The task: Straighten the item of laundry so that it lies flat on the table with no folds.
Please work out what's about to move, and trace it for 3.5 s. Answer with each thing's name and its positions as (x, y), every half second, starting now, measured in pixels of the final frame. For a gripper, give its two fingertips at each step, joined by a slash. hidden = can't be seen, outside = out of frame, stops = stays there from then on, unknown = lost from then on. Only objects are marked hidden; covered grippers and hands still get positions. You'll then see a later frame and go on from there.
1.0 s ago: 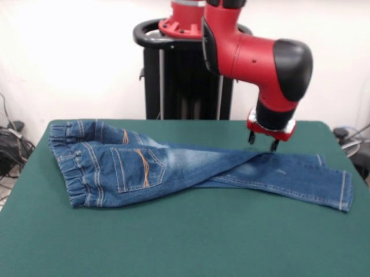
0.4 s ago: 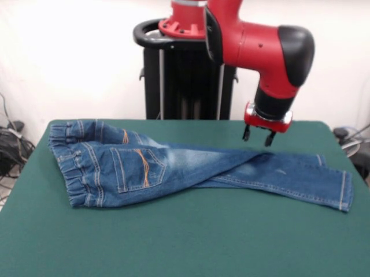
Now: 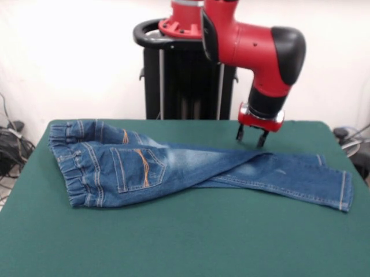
gripper: (258, 143)/(243, 140) (257, 143)/(242, 140) (258, 142)/(243, 139) (262, 128)/(247, 124) (269, 108)/(253, 105) (263, 132)/(246, 128) (265, 135)/(248, 132) (263, 145)/(247, 142)

